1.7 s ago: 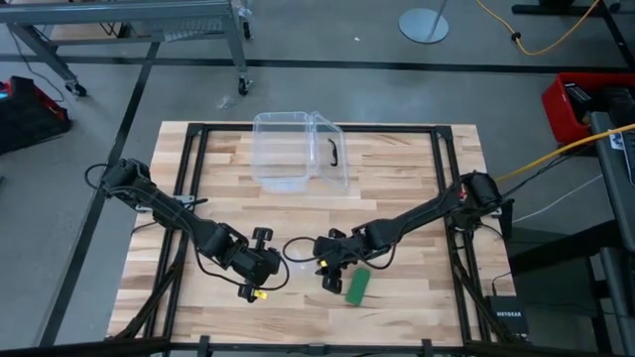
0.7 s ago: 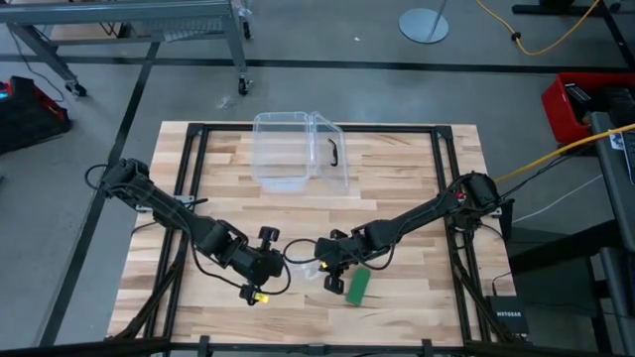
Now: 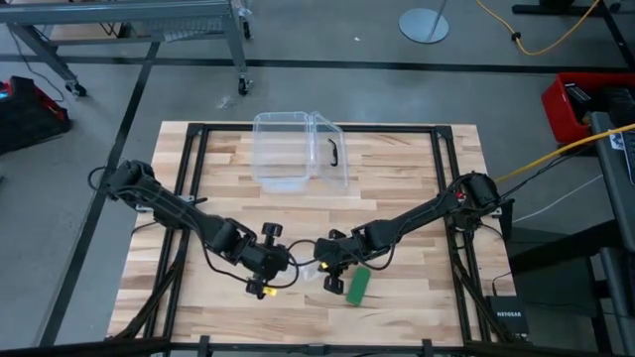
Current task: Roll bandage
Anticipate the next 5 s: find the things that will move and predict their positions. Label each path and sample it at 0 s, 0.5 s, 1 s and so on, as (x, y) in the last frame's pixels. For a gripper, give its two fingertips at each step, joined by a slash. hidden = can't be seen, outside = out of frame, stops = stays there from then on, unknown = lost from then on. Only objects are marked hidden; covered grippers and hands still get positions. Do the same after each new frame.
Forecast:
white gauze bandage: (311, 269) (309, 268) (308, 268) (308, 267) (307, 267) (307, 267) hidden hidden (307, 264) (302, 261) (297, 258)
robot's left gripper: (283, 262)/(283, 262) (290, 274)/(290, 274) (298, 272)/(298, 272) (295, 272)/(295, 272) (286, 268)/(286, 268) (280, 265)/(280, 265) (290, 268)/(290, 268) (292, 268)/(292, 268) (287, 267)/(287, 267) (285, 272)/(285, 272) (287, 276)/(287, 276)
robot's right gripper: (319, 270)/(319, 270) (316, 269)/(316, 269) (313, 269)/(313, 269) (312, 266)/(312, 266) (314, 270)/(315, 269) (316, 274)/(318, 264) (315, 285)/(315, 274) (316, 271)/(318, 261) (317, 269)/(319, 260) (311, 261)/(312, 251) (303, 250)/(303, 241)

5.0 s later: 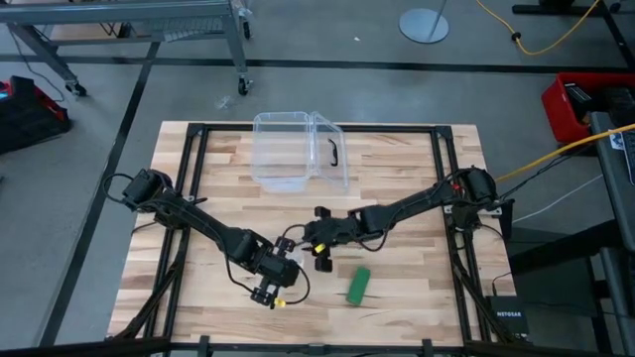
white gauze bandage: (297, 258) (296, 258) (296, 258) (295, 257) (295, 257) (296, 261) (296, 270) (296, 275) stops
robot's right gripper: (303, 250)/(303, 241) (299, 256)/(297, 246) (297, 255)/(295, 246) (297, 264)/(294, 255) (294, 264)/(291, 255) (299, 272)/(295, 263) (300, 276)/(298, 272) (300, 274)/(300, 274) (298, 275)/(298, 275) (299, 270)/(299, 270) (290, 274)/(290, 274)

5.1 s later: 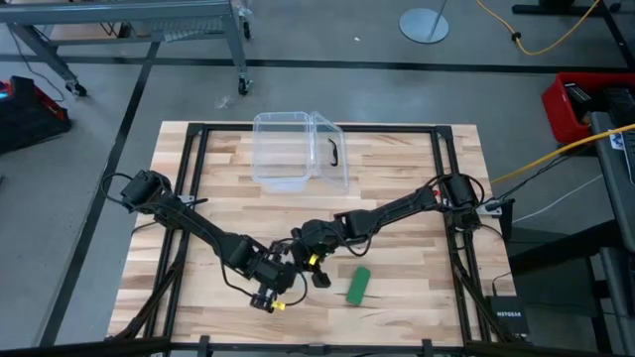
white gauze bandage: (294, 275) (297, 277) (296, 273) (296, 269) (294, 264) (293, 258) (295, 256) (303, 260) (312, 264) stops
robot's left gripper: (285, 280)/(285, 280) (284, 249)/(284, 249) (294, 258)/(294, 258) (294, 273)/(294, 273) (286, 250)/(286, 250) (283, 253)/(283, 255) (290, 266)/(290, 278) (290, 269)/(290, 279) (289, 252)/(290, 262) (290, 254)/(291, 264) (291, 258)/(291, 259)
robot's right gripper: (290, 275)/(290, 274) (295, 282)/(295, 282) (294, 277)/(294, 277) (296, 272)/(296, 272) (297, 270)/(297, 270) (297, 270)/(297, 270) (301, 265)/(301, 265) (311, 253)/(311, 253) (315, 263)/(315, 263) stops

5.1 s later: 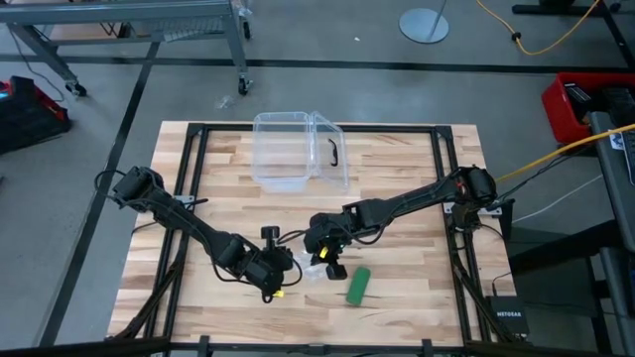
white gauze bandage: (311, 265) (306, 266) (300, 266) (296, 256) (296, 252) (296, 249) (295, 243) (295, 248) (296, 256) (296, 261) (296, 264)
robot's left gripper: (290, 258)/(290, 258) (272, 264)/(272, 264) (284, 264)/(284, 264) (294, 266)/(294, 266) (297, 265)/(297, 265) (299, 260)/(299, 260) (299, 260)/(299, 260) (296, 269)/(296, 269) (300, 271)/(300, 271) (298, 276)/(298, 276) (299, 277)/(299, 277)
robot's right gripper: (312, 265)/(312, 265) (298, 261)/(297, 255) (294, 270)/(291, 263) (296, 265)/(294, 260) (298, 265)/(298, 263) (303, 268)/(302, 267) (306, 264)/(306, 263) (304, 252)/(304, 251) (299, 253)/(299, 252) (298, 259)/(298, 250) (293, 263)/(293, 252)

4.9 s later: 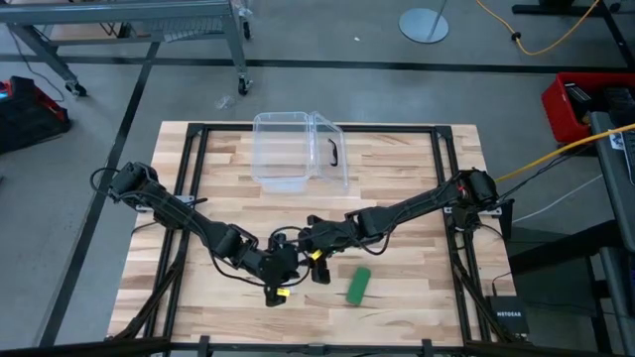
white gauze bandage: (296, 263) (296, 267) (290, 274) (285, 281) (280, 288) (277, 290) (274, 291) (270, 289) (268, 287) stops
robot's left gripper: (299, 276)/(299, 276) (297, 278)/(297, 278) (290, 290)/(290, 290) (271, 292)/(271, 292) (263, 294)/(263, 294) (265, 296)/(265, 296) (269, 292)/(269, 292) stops
robot's right gripper: (296, 263)/(295, 251) (298, 264)/(300, 254) (297, 272)/(299, 262) (304, 283)/(301, 272) (299, 292)/(293, 279) (290, 281)/(285, 268) (283, 283)/(281, 276) (283, 284)/(281, 280) (281, 284)/(279, 280) (283, 291)/(281, 287) (280, 281)/(279, 278)

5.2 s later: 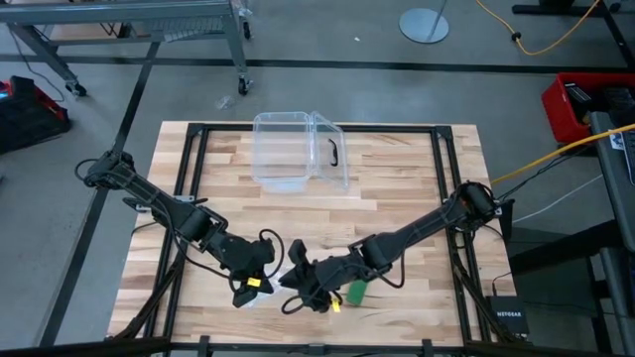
white gauze bandage: (269, 283) (270, 285) (270, 287) (271, 292) (272, 300) (275, 301) (281, 302) (282, 302) (284, 291) (284, 282) (282, 272)
robot's left gripper: (273, 291)/(273, 291) (273, 291)/(273, 291) (277, 293)/(277, 293) (278, 293)/(278, 293) (284, 295)/(284, 295) (291, 286)/(291, 286) (296, 291)/(296, 291) (292, 304)/(292, 304) (284, 308)/(284, 308) (276, 297)/(276, 297) (273, 291)/(273, 291)
robot's right gripper: (281, 284)/(280, 281) (283, 290)/(281, 287) (285, 288)/(283, 285) (283, 285)/(281, 281) (280, 282)/(278, 279) (280, 286)/(279, 283) (278, 280)/(277, 276) (277, 279)/(277, 275) (282, 271)/(281, 267) (286, 264)/(285, 261) (303, 264)/(302, 260)

